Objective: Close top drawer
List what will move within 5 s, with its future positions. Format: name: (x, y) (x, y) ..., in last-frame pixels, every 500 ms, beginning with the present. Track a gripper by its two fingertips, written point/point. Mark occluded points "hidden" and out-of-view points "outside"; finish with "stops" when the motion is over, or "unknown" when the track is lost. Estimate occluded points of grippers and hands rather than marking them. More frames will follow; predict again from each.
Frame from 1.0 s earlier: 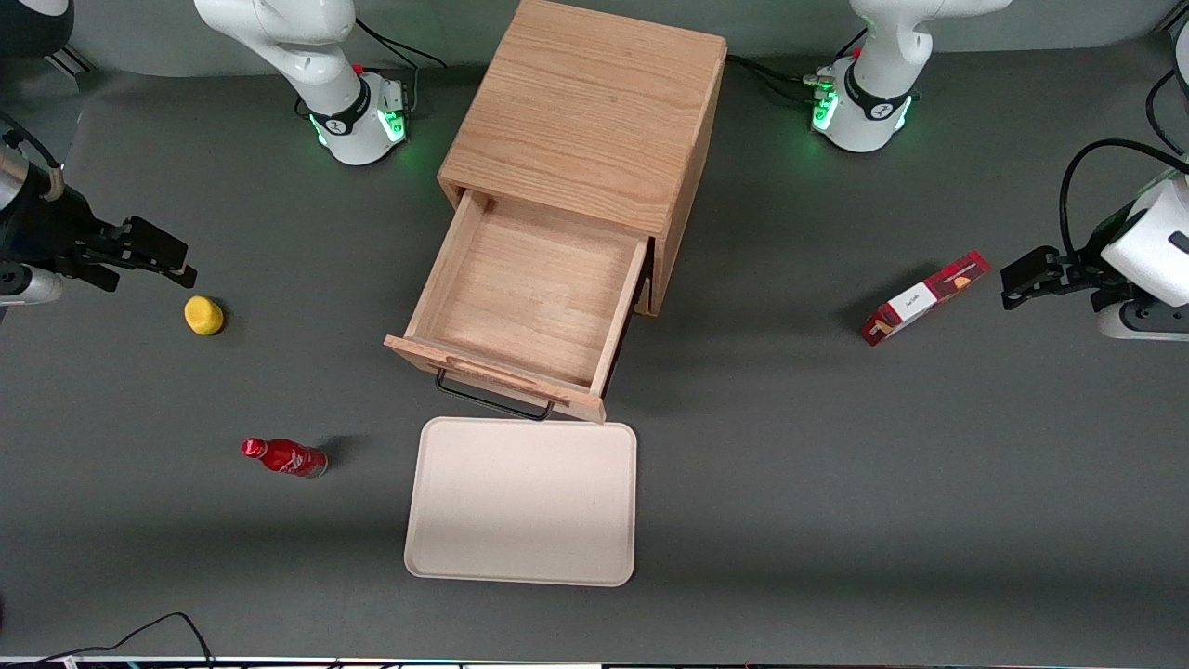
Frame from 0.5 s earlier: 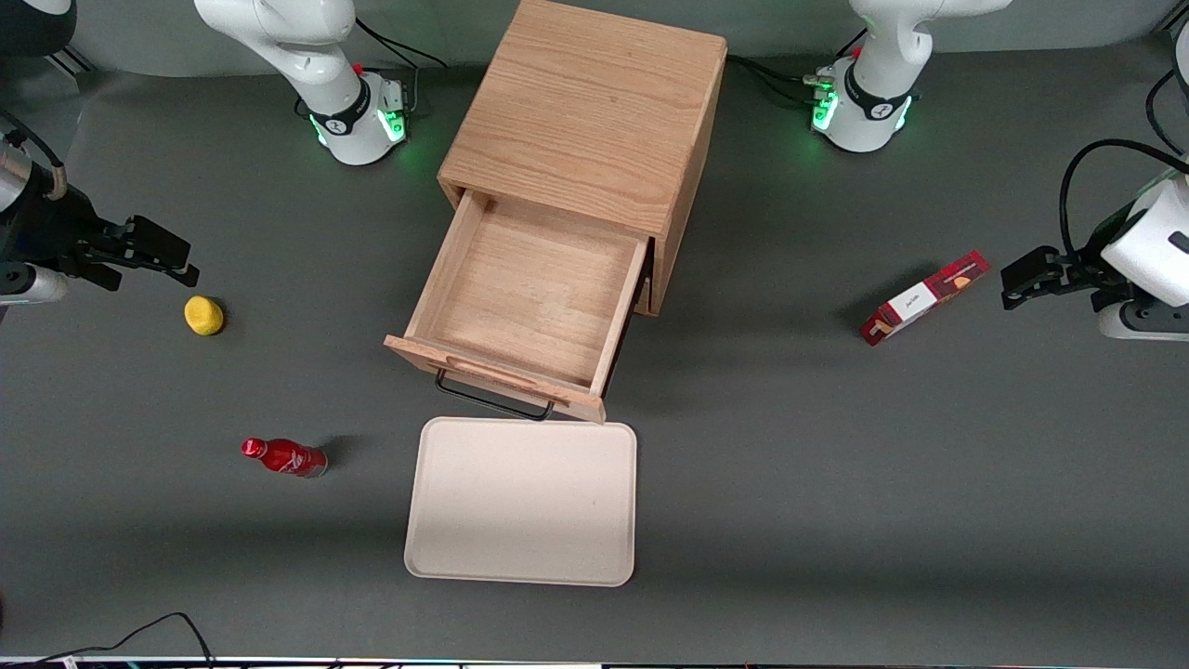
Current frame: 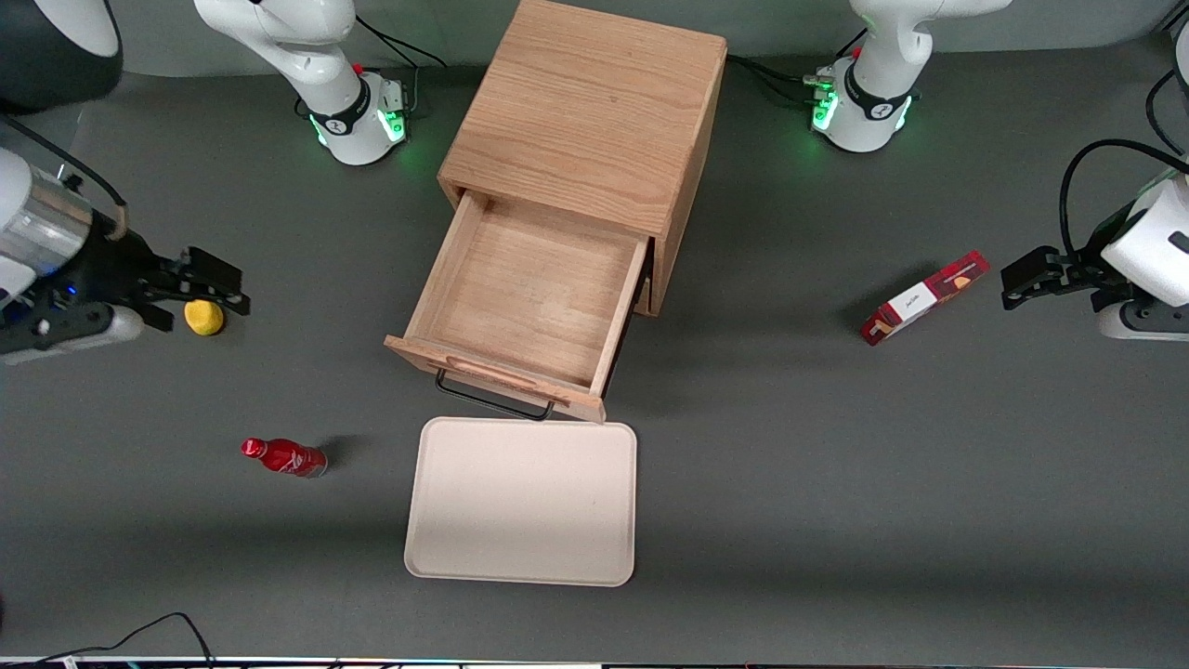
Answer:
wooden top drawer: (526, 299) (526, 299) (526, 299) (526, 299) (526, 299) (526, 299) (527, 298) (534, 276) (542, 252) (550, 228) (559, 203)
gripper: (175, 323)/(245, 308) (300, 405)/(361, 369) (402, 425)/(442, 370) (433, 444)/(465, 388) (451, 450)/(481, 396) (455, 450)/(485, 397) (465, 451)/(494, 398) (482, 429)/(511, 375) (491, 407)/(518, 354) (499, 377)/(526, 324) (511, 347)/(536, 295)

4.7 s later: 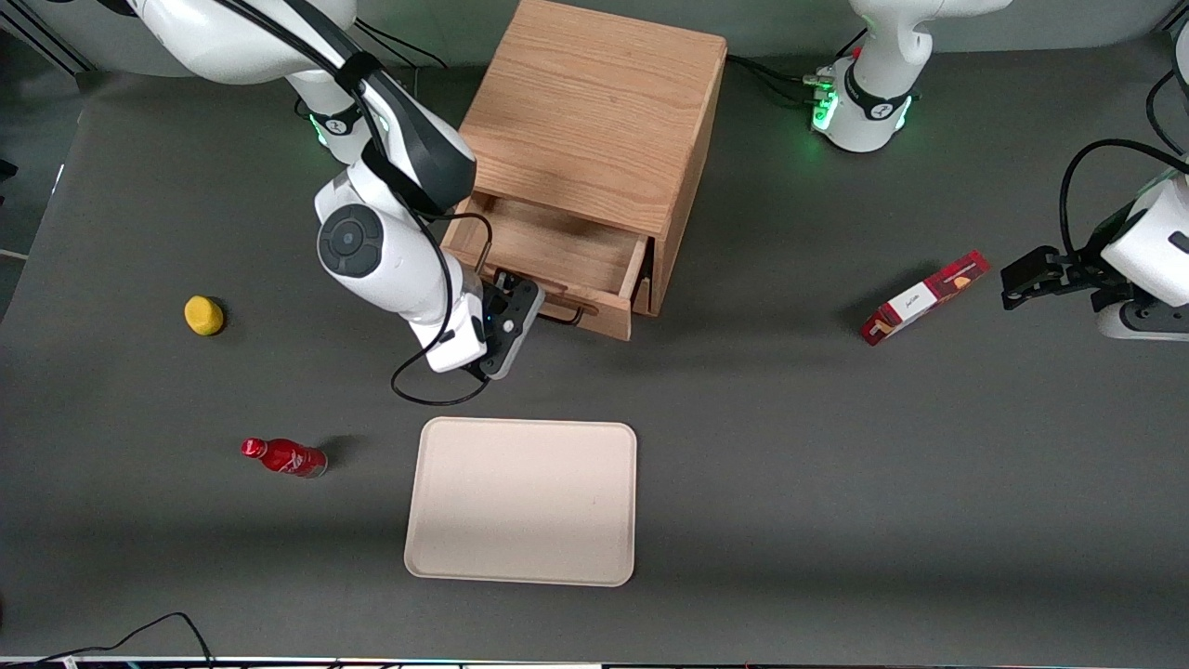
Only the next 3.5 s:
wooden top drawer: (554, 217) (562, 192) (571, 166) (574, 156) stops
gripper: (504, 366)/(531, 313) (517, 334)/(540, 282) (528, 307)/(550, 255) (526, 304)/(549, 252) (520, 289)/(545, 235) (459, 290)/(498, 236) (265, 307)/(324, 271) (176, 258)/(246, 243)

